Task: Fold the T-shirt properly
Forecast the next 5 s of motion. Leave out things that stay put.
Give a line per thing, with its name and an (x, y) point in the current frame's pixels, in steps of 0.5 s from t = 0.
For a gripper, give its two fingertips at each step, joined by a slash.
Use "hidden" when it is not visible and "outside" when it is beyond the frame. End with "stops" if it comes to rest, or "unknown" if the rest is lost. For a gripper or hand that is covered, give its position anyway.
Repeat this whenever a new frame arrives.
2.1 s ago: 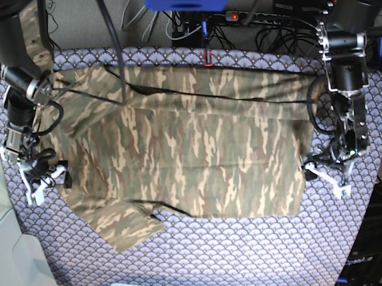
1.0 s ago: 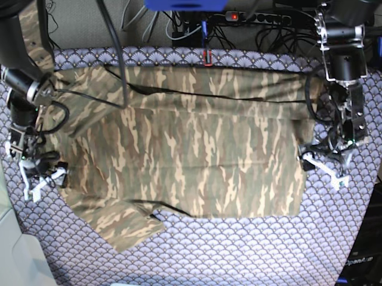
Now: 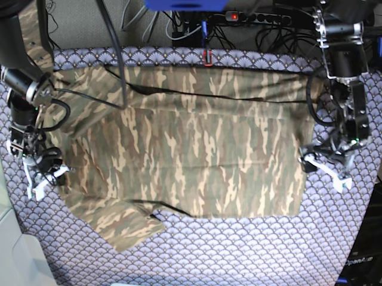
camouflage T-shirt: (178, 146) (178, 146) (178, 146) (178, 146) (178, 146) (178, 146) (178, 145) (175, 140) (172, 131) (170, 123) (168, 115)
robot's left gripper: (323, 162)/(300, 167) (333, 182)/(312, 190) (321, 193)/(299, 197) (309, 200)/(286, 202) (305, 193)/(283, 195) (292, 191)/(291, 192) (289, 192)/(288, 192) (292, 188)/(291, 188) (298, 175)/(298, 175) (309, 167)/(309, 167) (315, 141)/(315, 141)
robot's right gripper: (64, 184)/(63, 183) (64, 184)/(63, 184) (65, 184)/(64, 184) (64, 184)/(63, 184) (65, 184)/(64, 184) (65, 184)/(64, 184) (61, 194)/(60, 194) (58, 183)/(57, 183) (37, 165)/(36, 165) (35, 150)/(34, 150) (38, 126)/(37, 126)

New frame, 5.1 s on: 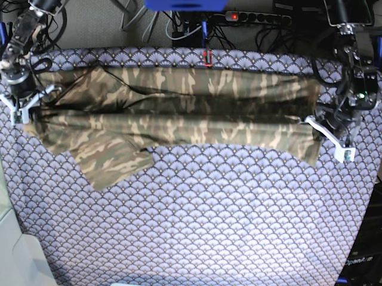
camouflage T-shirt: (168, 114) (167, 110) (166, 107) (165, 105) stops
robot's left gripper: (315, 140)/(314, 140) (314, 130)/(313, 130) (312, 124)/(312, 124) (310, 117)/(309, 117) (313, 106)/(306, 107) (313, 106)/(306, 107) (314, 107)/(307, 108) (313, 103)/(306, 104) (316, 102)/(300, 103) (320, 102)/(293, 104) (320, 102)/(292, 104)
robot's right gripper: (39, 123)/(37, 123) (41, 107)/(40, 107) (42, 100)/(41, 101) (39, 100)/(38, 100) (40, 93)/(39, 94) (44, 92)/(34, 94) (30, 92)/(17, 94) (12, 101)/outside outside outside (26, 168)/(13, 171)

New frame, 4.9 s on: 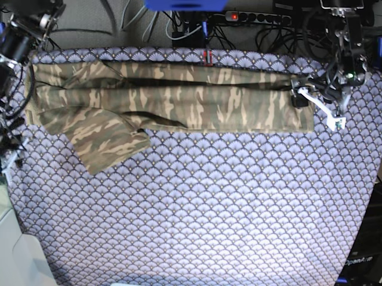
robot's right gripper: (18, 163)/(5, 167) (55, 165)/(42, 168) (70, 172)/(55, 176) (88, 167)/(69, 173) (97, 164)/(79, 169) (99, 160)/(81, 165) (92, 162)/(89, 163) (80, 155)/(79, 155) (84, 141)/(83, 142) (62, 124)/(61, 124) (48, 113)/(47, 113)

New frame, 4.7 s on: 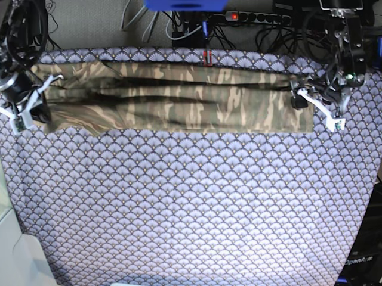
camouflage T-shirt: (167, 98) (168, 98) (168, 98) (168, 98) (168, 98) (168, 98) (169, 98) (170, 98) (165, 98) (159, 98) (152, 98)
robot's left gripper: (319, 103)/(292, 104) (319, 102)/(292, 104) (323, 102)/(296, 103) (323, 101)/(296, 102) (333, 102)/(306, 102) (329, 117)/(301, 117) (319, 110)/(293, 113) (317, 103)/(297, 105) (308, 105)/(305, 105) (290, 120)/(288, 120) (241, 108)/(238, 107)
robot's right gripper: (52, 121)/(51, 121) (49, 109)/(48, 109) (50, 101)/(49, 102) (60, 96)/(59, 96) (70, 97)/(57, 101) stops

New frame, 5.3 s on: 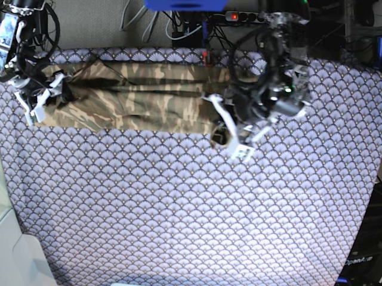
camouflage T-shirt: (146, 98) (140, 97) (135, 97) (133, 97) stops
robot's left gripper: (217, 119)/(214, 118) (188, 107)/(185, 105) (175, 109)/(173, 107) (164, 109)/(161, 107) (155, 103)/(152, 101) (143, 119)/(127, 108) (184, 106)/(168, 96) (196, 106)/(180, 99) (197, 101)/(181, 95) stops
robot's right gripper: (71, 99)/(57, 103) (71, 99)/(57, 103) (72, 99)/(58, 103) (73, 99)/(59, 104) (73, 99)/(59, 104) (73, 99)/(59, 104) (73, 99)/(59, 103) (73, 99)/(59, 104) (72, 103)/(58, 108) (60, 101)/(46, 106) (60, 101)/(45, 106)

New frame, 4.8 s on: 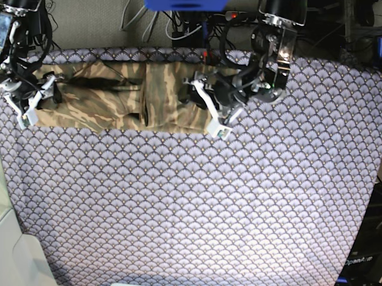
robot's right gripper: (60, 101)/(46, 106) (59, 100)/(45, 106) (62, 99)/(42, 106) (62, 99)/(42, 106) (44, 102)/(24, 107) (34, 113)/(14, 116) (38, 109)/(19, 110) (40, 105)/(22, 104) (41, 107)/(24, 105) (42, 106)/(31, 105) (37, 112)/(35, 112)

